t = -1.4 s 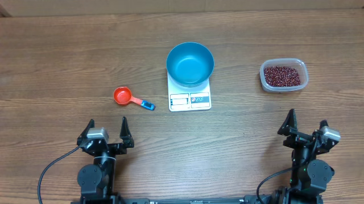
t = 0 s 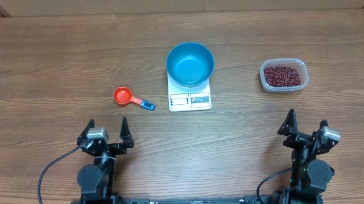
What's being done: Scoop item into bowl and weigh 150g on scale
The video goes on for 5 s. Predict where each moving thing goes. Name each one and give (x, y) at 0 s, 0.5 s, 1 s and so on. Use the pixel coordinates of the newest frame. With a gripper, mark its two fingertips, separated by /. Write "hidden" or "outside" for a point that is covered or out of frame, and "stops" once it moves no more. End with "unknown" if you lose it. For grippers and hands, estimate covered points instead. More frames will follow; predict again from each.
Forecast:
red scoop with blue handle: (130, 99) (130, 99) (130, 99) (130, 99) (130, 99) (130, 99) (130, 99) (130, 99) (132, 99) (132, 90) (131, 79)
robot's left gripper: (94, 120)/(124, 118) (94, 120)/(124, 118) (87, 121)/(118, 116) (80, 115)/(116, 114) (65, 110)/(104, 106) (94, 94)/(127, 94) (107, 102)/(126, 94) (112, 108)/(123, 97) (119, 104)/(124, 98) (123, 97)/(123, 97) (120, 80)/(120, 80)

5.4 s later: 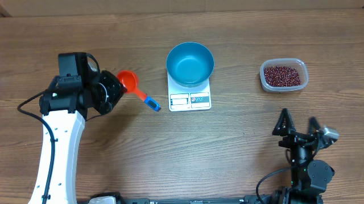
red scoop with blue handle: (135, 88) (139, 94) (143, 100) (158, 106) (176, 112) (173, 104) (165, 102) (173, 101) (178, 102) (183, 103) (182, 102)
robot's left gripper: (124, 89)/(124, 88) (130, 96)/(130, 96) (133, 101)/(133, 100) (137, 107)/(137, 107) (161, 118)/(161, 118) (161, 109)/(161, 109) (151, 109)/(151, 109) (161, 106)/(161, 106) (167, 106)/(167, 106) (172, 108)/(172, 108) (171, 108)/(171, 107)
robot's right gripper: (285, 110)/(312, 118) (260, 119)/(268, 118) (259, 118)/(272, 117) (247, 117)/(255, 114) (215, 116)/(222, 113) (190, 110)/(200, 111) (189, 105)/(201, 108) (188, 105)/(198, 108) (182, 108)/(189, 109) (183, 106)/(187, 107) (184, 104)/(184, 104)

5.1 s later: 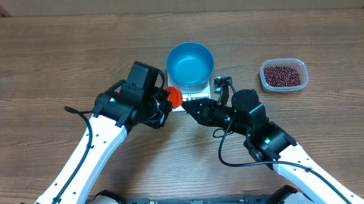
red scoop with blue handle: (182, 102) (182, 102) (182, 102) (181, 103) (183, 105) (181, 105) (180, 106) (180, 107) (213, 101) (246, 95) (267, 92)
robot's left gripper: (171, 108)/(171, 108) (171, 108)/(171, 107) (171, 108)/(171, 107) (169, 118)/(176, 101) (171, 114)/(173, 109) (169, 111)/(169, 110) (168, 112)/(168, 111) (167, 112)/(167, 112) (164, 120)/(169, 109) (164, 119)/(165, 118) (196, 100)/(196, 100)
robot's right gripper: (184, 104)/(184, 104) (183, 104)/(185, 105) (184, 105)/(184, 105) (184, 106)/(184, 106) (185, 109)/(185, 109) (181, 112)/(181, 112) (179, 111)/(183, 113) (181, 110)/(183, 111) (183, 109)/(183, 109) (249, 100)/(249, 100) (269, 98)/(269, 98)

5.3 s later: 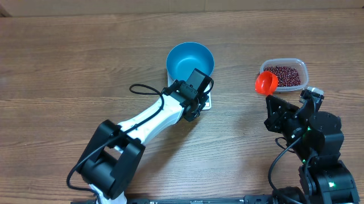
red scoop with blue handle: (269, 91) (269, 91) (269, 91) (269, 91) (269, 91) (269, 91) (266, 92) (265, 92) (265, 92) (265, 94) (264, 98)
robot's left gripper: (198, 104)/(198, 103) (194, 101)/(195, 100) (193, 98)/(194, 98) (194, 97)/(194, 97) (194, 99)/(194, 99) (194, 100)/(194, 100) (172, 95)/(172, 95) (141, 98)/(168, 105) (138, 97)/(171, 107) (146, 96)/(175, 112) (144, 91)/(171, 109)

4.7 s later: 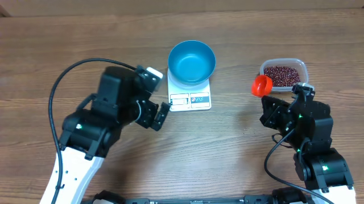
red scoop with blue handle: (264, 94) (264, 100) (264, 102) (268, 101) (271, 100) hidden hidden hidden hidden hidden (286, 78)
robot's left gripper: (140, 90)/(169, 106) (144, 92)/(170, 111) (142, 96)/(168, 116) (139, 101)/(163, 122) stops
robot's right gripper: (264, 99)/(264, 99) (264, 104)/(264, 104) (264, 106)/(264, 106) (263, 109)/(263, 109) (284, 92)/(284, 92) (291, 69)/(291, 69) (301, 74)/(301, 74) (296, 71)/(296, 71) (291, 77)/(291, 77) (281, 81)/(281, 81) (281, 81)/(281, 81)

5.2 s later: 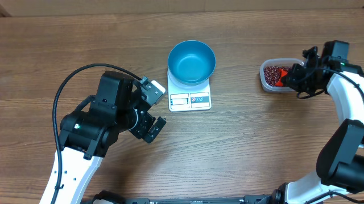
red scoop with blue handle: (286, 78) (285, 78) (285, 78) (290, 78) (293, 77) (293, 75) (293, 74) (290, 70) (286, 65) (266, 64) (238, 65)
robot's right gripper: (283, 80)/(283, 80) (282, 80)/(282, 80) (282, 80)/(282, 80) (289, 80)/(289, 80) (299, 79)/(299, 79) (297, 78)/(297, 78) (296, 77)/(296, 77) (293, 73)/(293, 73) (291, 69)/(291, 69) (266, 68)/(266, 68) (243, 69)/(243, 69)

